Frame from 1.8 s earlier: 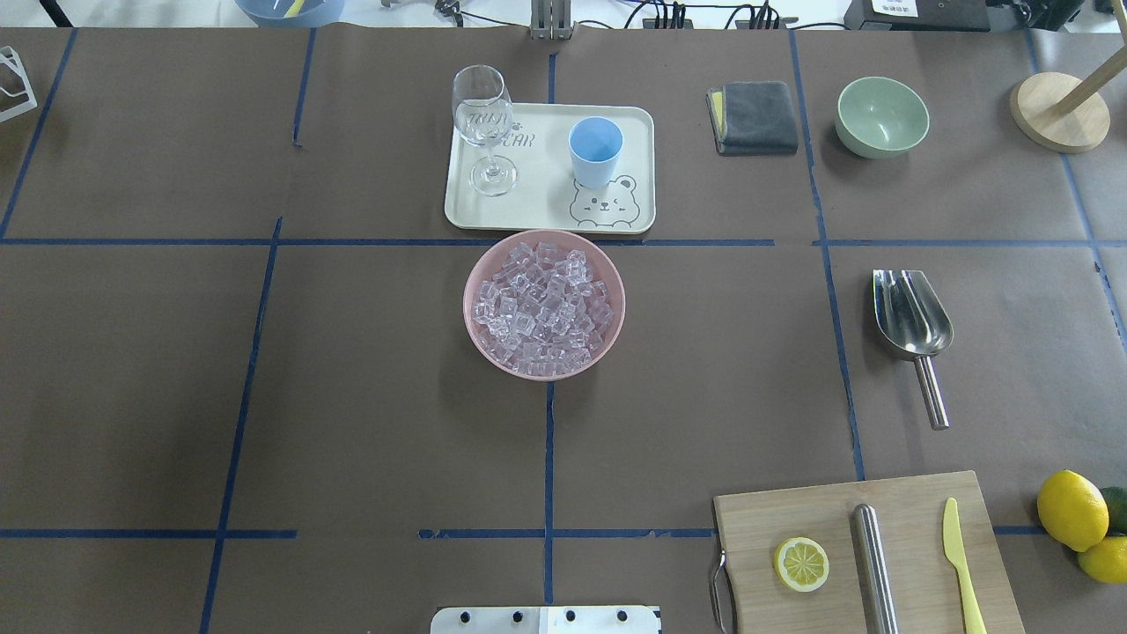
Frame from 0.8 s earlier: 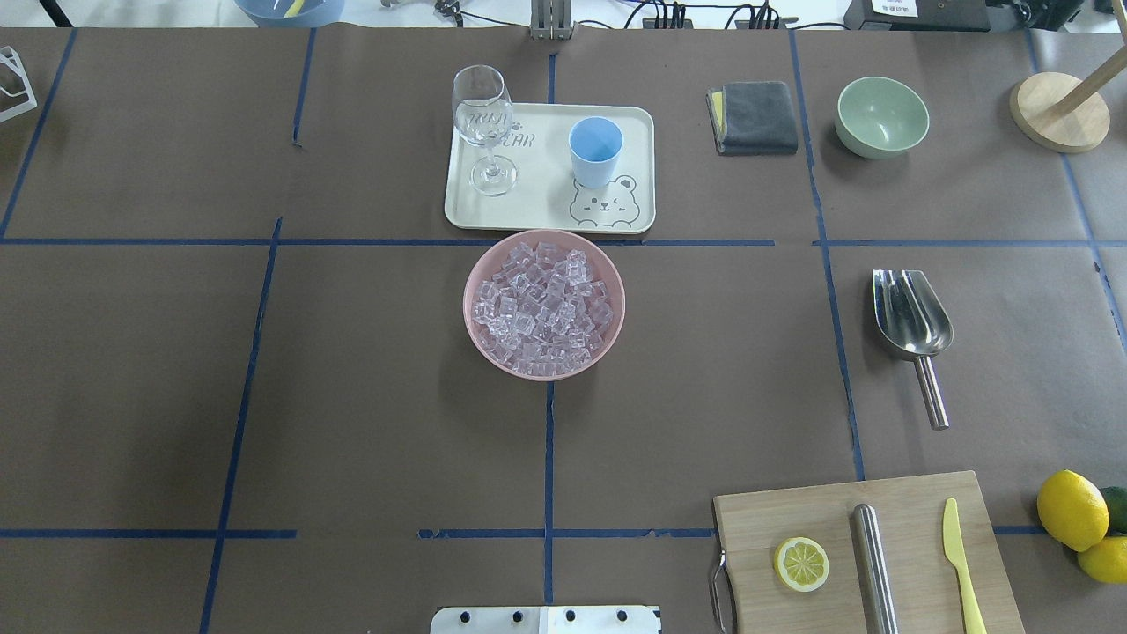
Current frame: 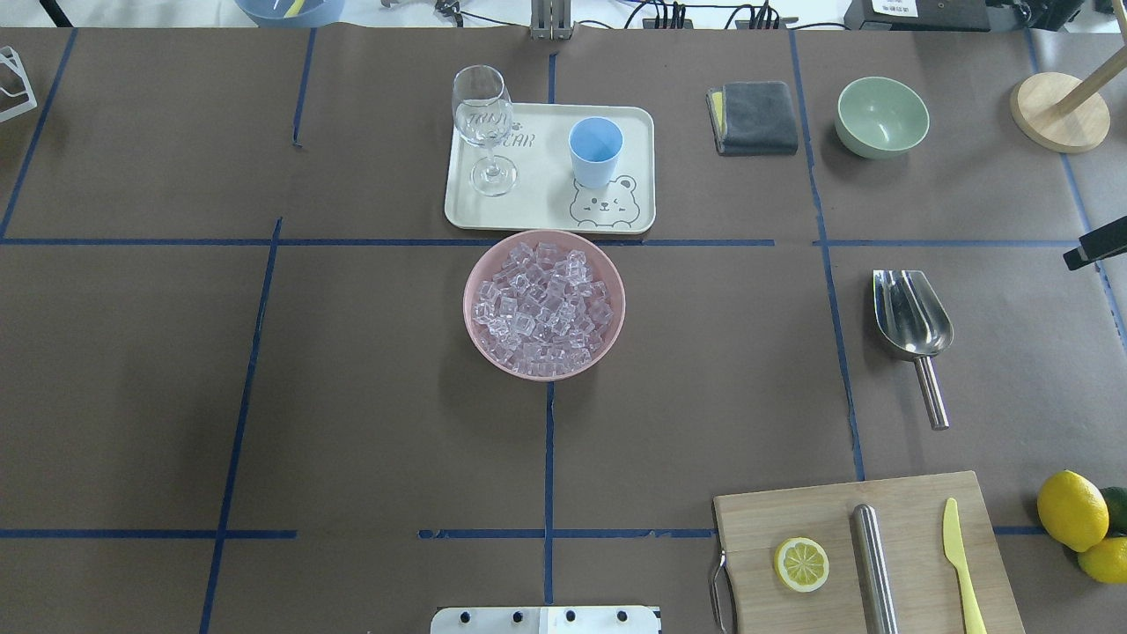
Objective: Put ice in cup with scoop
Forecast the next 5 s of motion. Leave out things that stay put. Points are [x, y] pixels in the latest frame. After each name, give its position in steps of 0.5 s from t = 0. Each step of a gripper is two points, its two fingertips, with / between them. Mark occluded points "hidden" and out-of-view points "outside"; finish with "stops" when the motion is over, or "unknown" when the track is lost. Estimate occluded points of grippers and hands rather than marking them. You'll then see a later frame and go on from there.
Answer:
metal scoop: [914, 331] [914, 331] [914, 331] [914, 331] [915, 330] [915, 328] [906, 320] [882, 310] [828, 301] [747, 299] [681, 299]
robot's left gripper: outside outside [10, 218]/[34, 257] [24, 220]/[46, 261] [25, 220]/[47, 261] [88, 229]/[104, 272] [253, 252]/[255, 303] [373, 263]/[374, 322] [432, 277]/[435, 338] [444, 292]/[452, 351] [451, 290]/[459, 349]
robot's right gripper: [1068, 264]/outside [989, 317]/[1053, 316] [923, 354]/[986, 361] [883, 383]/[946, 389] [882, 402]/[937, 405] [912, 402]/[928, 402] [902, 397]/[917, 396] [890, 390]/[905, 389] [846, 382]/[860, 378] [773, 384]/[787, 377] [726, 372]/[740, 360]

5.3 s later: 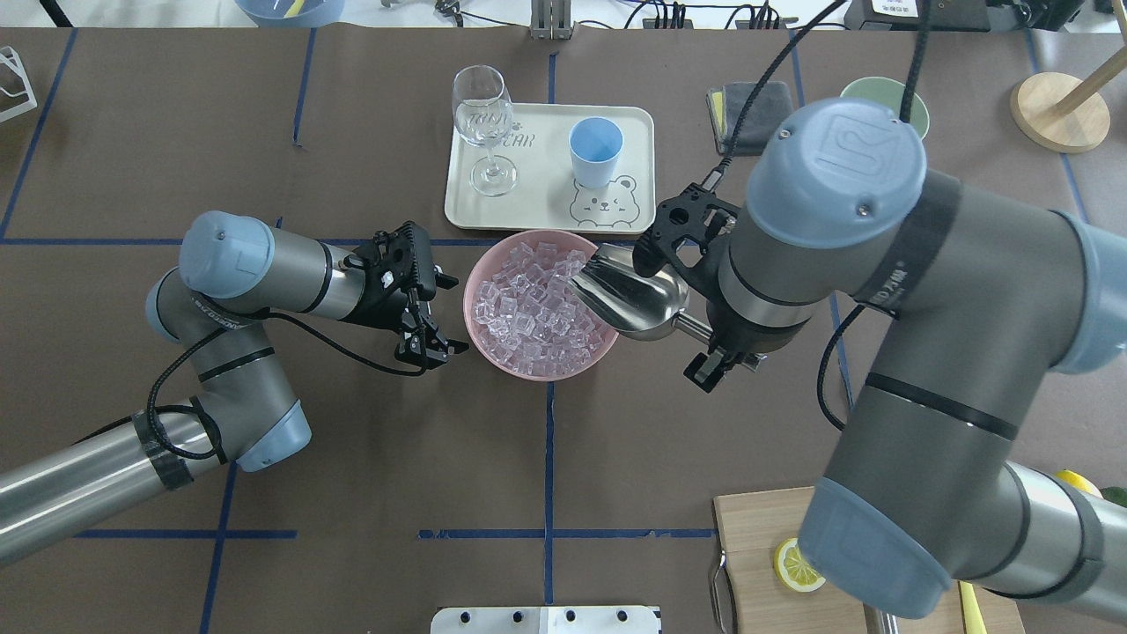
metal scoop: [641, 299] [624, 296] [607, 293] [593, 292] [596, 301] [605, 313] [600, 319] [596, 324] [594, 326] [591, 323] [586, 318]
robot's right gripper: [716, 366]/[728, 351] [718, 348]/[727, 331] [703, 330]/[710, 313] [684, 316]/[691, 299] [686, 334]/[692, 317] [700, 352]/[706, 335] [692, 368]/[697, 351] [688, 376]/[693, 360] [692, 372]/[699, 356] [674, 368]/[682, 353] [678, 363]/[686, 348]

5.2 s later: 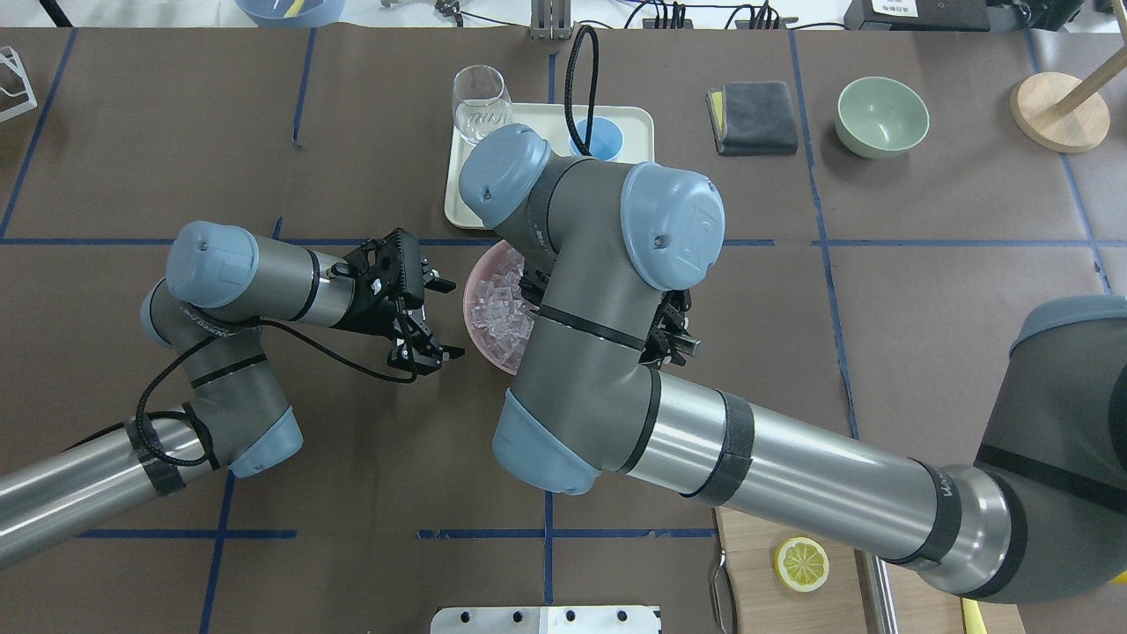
metal scoop: [585, 317] [587, 310] [590, 308] [577, 309] [565, 312] [557, 315] [552, 317] [549, 313] [550, 306] [584, 271] [621, 203]
robot's right gripper: [678, 360]/[685, 345] [681, 348]/[687, 331] [696, 346]/[702, 329] [682, 348]/[686, 331] [661, 351]/[666, 335] [657, 357]/[662, 342] [650, 363]/[655, 348] [648, 371]/[654, 357] [648, 367]/[655, 353] [670, 344]/[678, 330] [720, 281]/[730, 268]

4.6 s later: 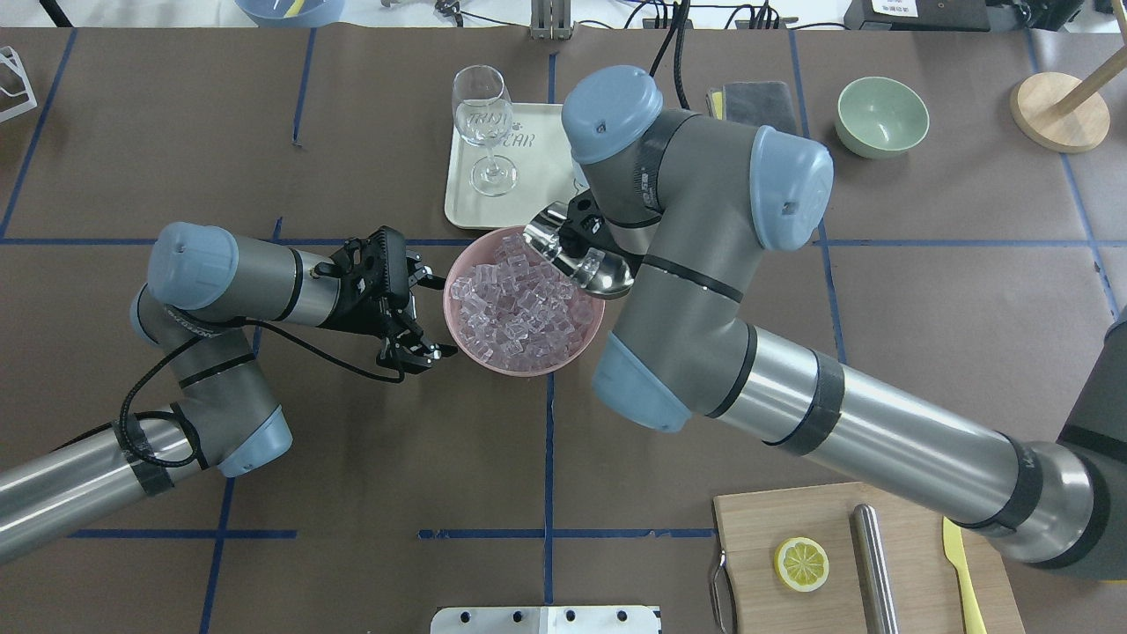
metal scoop: [593, 262] [628, 188] [646, 143] [663, 136] [675, 130] [683, 125] [679, 129] [721, 143] [796, 161] [891, 229] [911, 297]
robot's left gripper: [444, 291]/[450, 351] [425, 286]/[431, 346] [415, 283]/[421, 344] [413, 283]/[419, 344] [410, 286]/[416, 347] [400, 294]/[405, 355] [399, 294]/[404, 355] [391, 287]/[397, 347] [354, 267]/[358, 327] [330, 264]/[333, 323] [330, 266]/[333, 325]
robot's right gripper: [683, 334]/[691, 321] [718, 264]/[729, 253] [727, 216]/[737, 204] [772, 186]/[781, 173] [786, 166]/[793, 151] [794, 147]/[801, 131] [788, 150]/[795, 135] [803, 189]/[812, 175] [874, 253]/[889, 242] [934, 349]/[953, 344] [943, 411]/[961, 408]

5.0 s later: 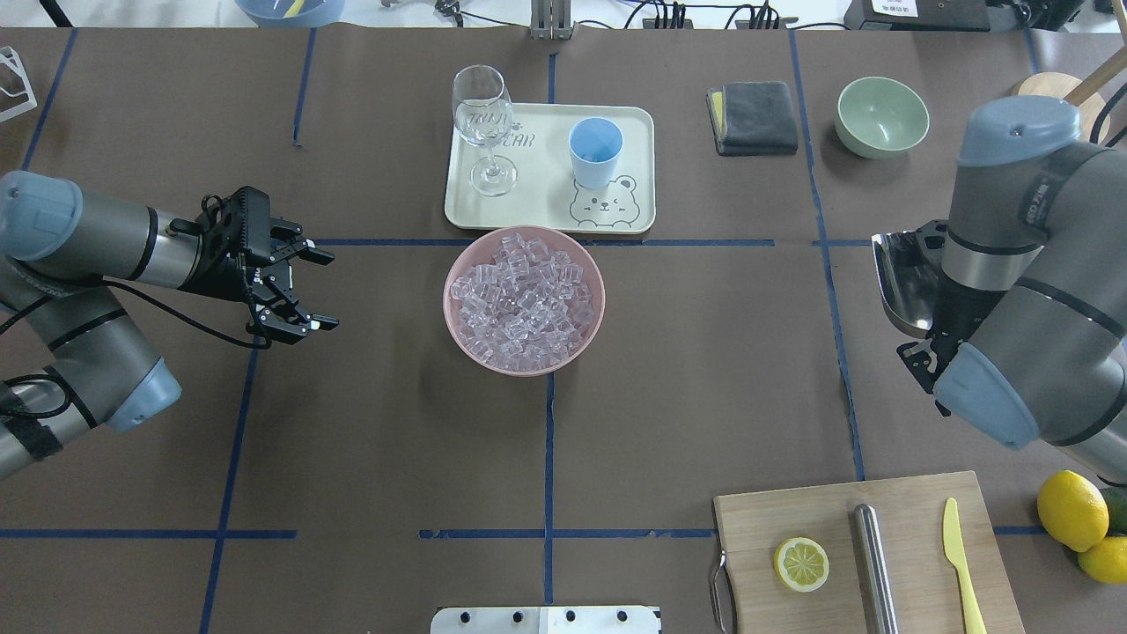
metal scoop: [912, 299] [909, 321] [907, 332] [900, 344] stops
robot's left gripper: [330, 266]/[333, 325] [331, 266]/[334, 325] [331, 264]/[334, 323] [328, 261]/[332, 320] [301, 245]/[307, 303] [185, 199]/[207, 254] [52, 176]/[97, 225] outside outside outside outside
robot's right gripper: [943, 412]/[962, 409] [934, 423]/[951, 421] [927, 430]/[945, 428] [918, 435]/[943, 433] [902, 392]/[974, 387] [979, 303]/[1061, 306] [1022, 271]/[1104, 272] [1055, 246]/outside [1075, 232]/outside [1104, 225]/outside outside

